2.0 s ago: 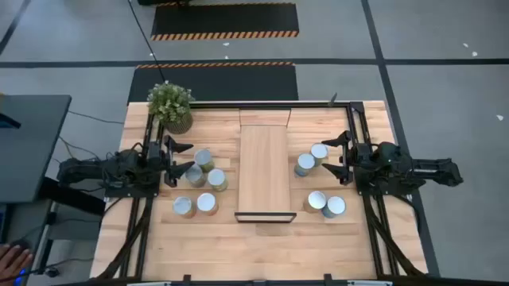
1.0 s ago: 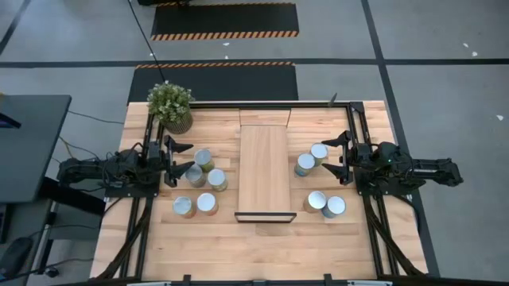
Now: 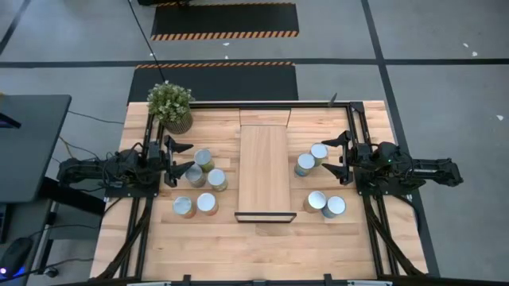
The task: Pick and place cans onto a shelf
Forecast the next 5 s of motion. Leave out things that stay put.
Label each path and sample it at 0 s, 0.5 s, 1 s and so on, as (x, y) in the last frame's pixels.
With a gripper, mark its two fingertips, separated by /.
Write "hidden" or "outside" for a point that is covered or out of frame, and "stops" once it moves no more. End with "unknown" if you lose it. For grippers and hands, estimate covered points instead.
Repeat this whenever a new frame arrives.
yellow-green can: (318, 154) (318, 154) (318, 154) (318, 154) (318, 154) (318, 154) (318, 154) (317, 154) (316, 152) (313, 146) (311, 143)
robot's left gripper: (193, 146)/(194, 162) (193, 146)/(194, 161) (185, 140)/(188, 157) (181, 137)/(186, 156) stops
robot's right gripper: (321, 163)/(321, 141) (321, 163)/(322, 141) (324, 159)/(325, 138) (331, 126)/(343, 114) (330, 127)/(342, 114) (312, 141)/(322, 124) (314, 146)/(323, 130) (327, 162)/(334, 145) (319, 160)/(326, 143) (316, 151)/(323, 134) (315, 146)/(322, 129)

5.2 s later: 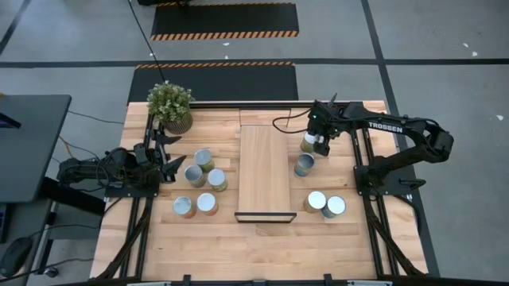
yellow-green can: (310, 142) (310, 143) (306, 137) (298, 134) (278, 143) (275, 143) (276, 139) (277, 136) stops
robot's left gripper: (181, 137)/(186, 155) (181, 137)/(186, 156) (181, 137)/(186, 156) (181, 137)/(186, 156) (181, 137)/(185, 155) (182, 137)/(186, 156) (182, 138)/(186, 156) (182, 138)/(186, 156) (191, 133)/(197, 147) (199, 137)/(206, 150) (198, 151)/(207, 165)
robot's right gripper: (316, 147)/(321, 129) (312, 147)/(315, 129) (308, 148)/(310, 132) (295, 135)/(304, 122) (274, 149)/(280, 134) (275, 154)/(276, 137) (276, 146)/(279, 127) (279, 138)/(282, 118) (259, 155)/(259, 134) (265, 159)/(267, 138) (271, 156)/(274, 135)

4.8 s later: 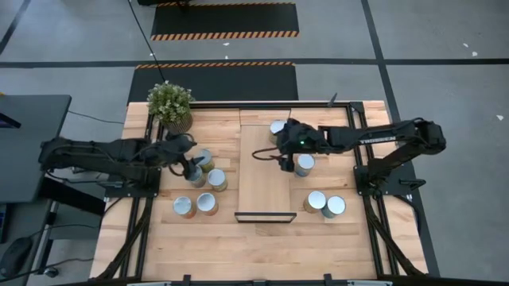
grey can: (195, 176) (196, 176) (196, 176) (198, 176) (200, 176) (201, 173) (216, 158) (242, 146) (249, 143) stops
robot's left gripper: (198, 145)/(205, 158) (187, 162)/(196, 177) (171, 174)/(182, 189) (187, 172)/(198, 186) (191, 170)/(201, 182) (194, 168)/(203, 179) (207, 149)/(215, 163) (244, 140)/(248, 155) (253, 145)/(254, 160) (253, 142)/(255, 157) (253, 137)/(255, 156)
robot's right gripper: (270, 156)/(274, 136) (271, 157)/(274, 136) (270, 158)/(272, 137) (269, 159)/(271, 138) (269, 159)/(271, 138) (270, 159)/(272, 138) (278, 154)/(282, 133) (282, 152)/(287, 131) stops

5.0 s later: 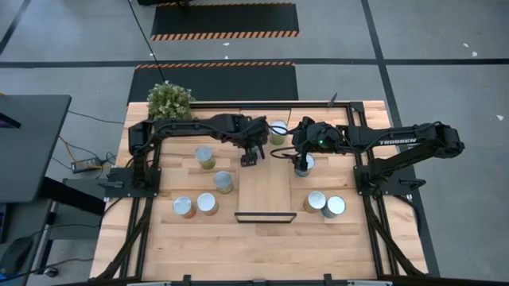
blue can: (304, 164) (304, 164) (304, 164) (304, 164) (304, 164) (304, 164) (302, 163) (299, 161) (294, 158) (280, 160) (276, 156)
robot's left gripper: (253, 137)/(255, 156) (250, 127)/(251, 146) (249, 119)/(250, 139) (244, 128)/(244, 148) (236, 142)/(238, 164) (236, 147)/(237, 169) (222, 149)/(226, 170) (239, 151)/(242, 173) (226, 147)/(230, 169) stops
robot's right gripper: (282, 154)/(286, 134) (282, 154)/(286, 134) (282, 154)/(286, 133) (283, 155)/(286, 134) (288, 162)/(293, 142) (294, 163)/(303, 145) (300, 167)/(311, 151) (306, 173)/(314, 160) (295, 163)/(300, 150) (281, 168)/(283, 154) (279, 163)/(283, 147)

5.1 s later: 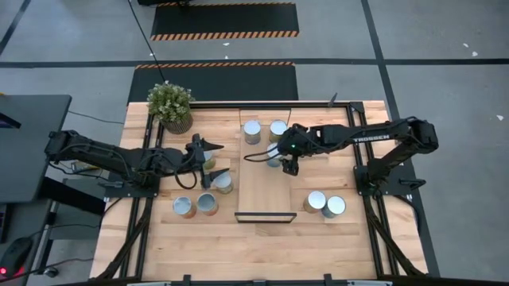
green can: (205, 157) (205, 157) (205, 157) (205, 157) (205, 157) (205, 157) (205, 157) (211, 156) (220, 153) (230, 150) (237, 150)
robot's left gripper: (224, 147)/(229, 168) (224, 147)/(229, 168) (224, 147)/(229, 168) (223, 145)/(229, 166) (204, 145)/(213, 162) (186, 156)/(195, 171) (191, 154)/(199, 169) (203, 151)/(207, 168) (208, 146)/(212, 160) (224, 139)/(228, 154) (245, 147)/(248, 163)
robot's right gripper: (280, 161)/(284, 143) (277, 162)/(281, 143) (275, 157)/(278, 140) (279, 156)/(282, 138) (288, 157)/(293, 138) (287, 159)/(292, 141) (282, 160)/(287, 142) (282, 162)/(286, 143) (281, 162)/(286, 143) (288, 160)/(293, 141) (297, 159)/(304, 140)

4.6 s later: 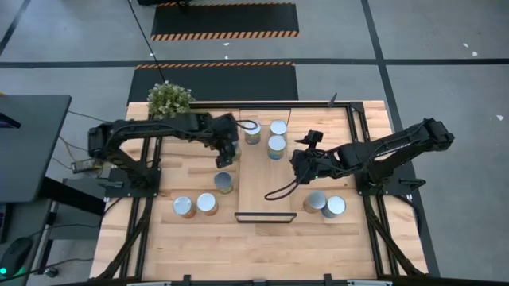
green can: (231, 149) (238, 151) (245, 152) (252, 153) (254, 151) stops
robot's left gripper: (229, 141)/(232, 156) (247, 149)/(250, 165) (250, 149)/(252, 167) (252, 141)/(253, 160) (253, 139)/(254, 158) (255, 132)/(258, 152) (238, 146)/(240, 166) (211, 171)/(213, 190) (211, 174)/(213, 193) (209, 181)/(212, 201) (210, 176)/(216, 193)

